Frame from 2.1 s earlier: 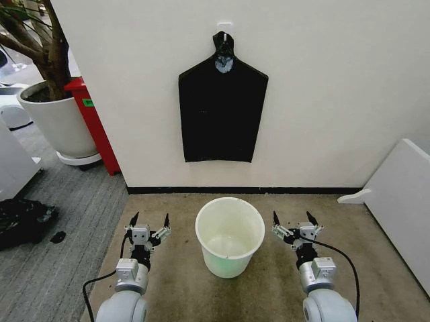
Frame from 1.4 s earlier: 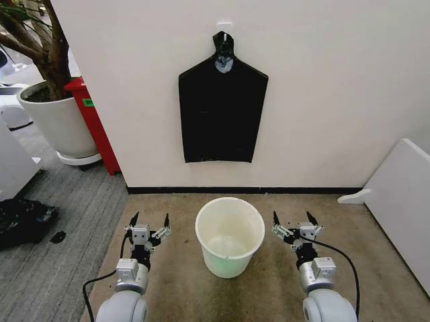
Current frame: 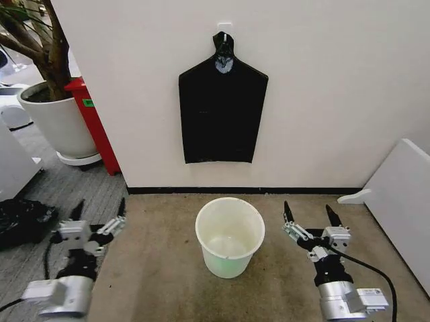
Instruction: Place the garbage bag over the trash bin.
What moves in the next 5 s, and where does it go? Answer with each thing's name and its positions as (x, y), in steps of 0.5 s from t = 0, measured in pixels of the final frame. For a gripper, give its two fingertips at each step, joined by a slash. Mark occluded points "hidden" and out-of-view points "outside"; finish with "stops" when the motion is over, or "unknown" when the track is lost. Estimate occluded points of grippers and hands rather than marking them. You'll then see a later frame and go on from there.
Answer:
robot's left gripper: (82, 201)/(120, 199) (79, 209)/(119, 209) (80, 211)/(119, 210) (81, 211)/(119, 211) (78, 211)/(117, 210) (76, 219)/(115, 217) (75, 221)/(115, 219) (76, 221)/(115, 219) (76, 220)/(115, 218) (75, 218)/(115, 216) (75, 215)/(115, 213)
robot's right gripper: (322, 204)/(288, 203) (317, 209)/(284, 208) (312, 204)/(282, 201) (287, 171)/(271, 160) (240, 136)/(233, 117) (227, 98)/(223, 73) (230, 79)/(226, 53) (228, 73)/(223, 47) (227, 60)/(225, 50) (226, 58)/(226, 58) (220, 77)/(220, 77)

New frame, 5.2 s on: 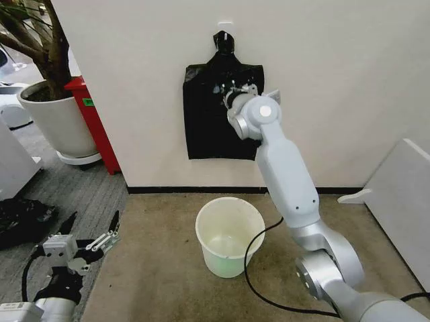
robot's left gripper: (75, 214)/(115, 212) (75, 212)/(115, 210) (73, 210)/(114, 209) (74, 210)/(114, 208) (74, 210)/(114, 209) (74, 211)/(115, 209) (75, 210)/(115, 209) (78, 205)/(117, 205) (80, 194)/(119, 195) (80, 197)/(119, 198) (79, 198)/(118, 199)
robot's right gripper: (222, 88)/(222, 88) (223, 118)/(223, 118) (226, 145)/(226, 145) (230, 165)/(230, 165) (229, 169)/(229, 169) (230, 176)/(230, 176) (233, 183)/(233, 183) (232, 170)/(232, 170) (232, 163)/(229, 161) (231, 116)/(212, 116) (224, 98)/(195, 88)

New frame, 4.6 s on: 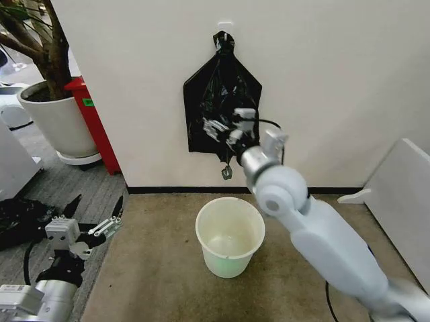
robot's left gripper: (79, 197)/(119, 198) (79, 198)/(119, 198) (80, 197)/(120, 197) (81, 196)/(120, 196) (81, 195)/(120, 196) (80, 194)/(120, 195) (85, 183)/(124, 186) (100, 127)/(135, 137) (128, 98)/(158, 108) (168, 73)/(196, 83) (199, 86)/(223, 102)
robot's right gripper: (227, 112)/(204, 111) (225, 100)/(198, 91) (228, 103)/(209, 94) (241, 105)/(220, 95) (242, 107)/(232, 100) (240, 107)/(240, 107) (236, 97)/(236, 96) (233, 103)/(233, 103) (236, 96)/(236, 96) (242, 85)/(242, 85) (241, 77)/(240, 77)

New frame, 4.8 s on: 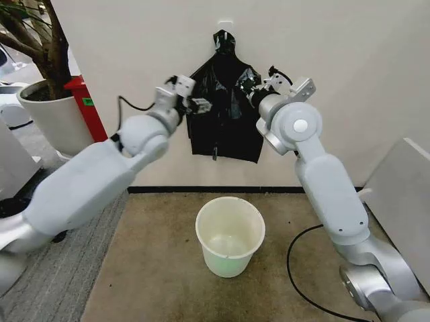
black garbage bag: (225, 110) (231, 111) (236, 111) (235, 109) (228, 110) (226, 109) (230, 109) (229, 110) (230, 109) (225, 110) (215, 113)
robot's left gripper: (189, 84)/(215, 98) (212, 90)/(234, 107) (215, 96)/(236, 114) (208, 97)/(228, 114) (189, 92)/(211, 108) (195, 86)/(219, 103) (207, 91)/(230, 107) (207, 99)/(228, 114) (209, 104)/(220, 111) (212, 106)/(212, 106) (211, 79)/(211, 79)
robot's right gripper: (241, 79)/(241, 79) (240, 75)/(240, 75) (240, 75)/(240, 75) (244, 71)/(243, 71) (255, 77)/(255, 77) (255, 82)/(255, 82) (252, 82)/(252, 82) (249, 83)/(249, 83) (252, 83)/(252, 83) (255, 86)/(255, 86) (261, 86)/(261, 86)

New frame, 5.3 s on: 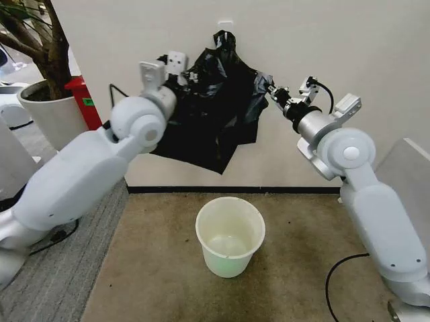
black garbage bag: (210, 114) (213, 118) (218, 116) (224, 110) (225, 108) (227, 108) (227, 109) (226, 110) (226, 112) stops
robot's left gripper: (194, 68)/(194, 68) (175, 96)/(175, 96) (168, 105)/(168, 105) (169, 87)/(178, 93) (157, 81)/(186, 101) (156, 84)/(185, 105) (159, 85)/(188, 106) (169, 89)/(196, 109) (190, 89)/(214, 107) (202, 95)/(223, 114) (202, 94)/(223, 113)
robot's right gripper: (268, 83)/(267, 83) (261, 107)/(261, 107) (264, 105)/(264, 105) (252, 93)/(239, 91) (256, 92)/(230, 82) (257, 96)/(232, 86) (255, 93)/(242, 88) (245, 85)/(245, 85) (242, 79)/(242, 79) (240, 75)/(240, 75) (240, 76)/(240, 76)

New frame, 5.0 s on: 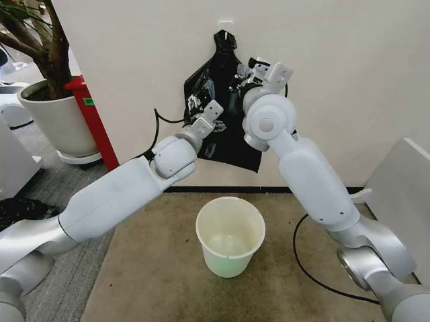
black garbage bag: (225, 115) (225, 115) (224, 115) (221, 116) (218, 106) (217, 113) (217, 134) (215, 114) (238, 123) (237, 156) (236, 179)
robot's left gripper: (202, 94)/(223, 113) (191, 92)/(213, 110) (188, 93)/(206, 106) (191, 96)/(198, 100) (182, 79)/(183, 79) (186, 99)/(186, 99) (196, 107)/(196, 107) (209, 61)/(209, 61) (218, 66)/(218, 66) (198, 122)/(198, 123) (204, 144)/(204, 144)
robot's right gripper: (240, 76)/(240, 76) (242, 77)/(242, 77) (243, 77)/(243, 77) (252, 79)/(252, 79) (258, 83)/(258, 83) (256, 105)/(255, 105) (264, 116)/(264, 116) (297, 71)/(297, 70) (315, 52)/(315, 52) (286, 129)/(286, 129) (286, 150)/(286, 150)

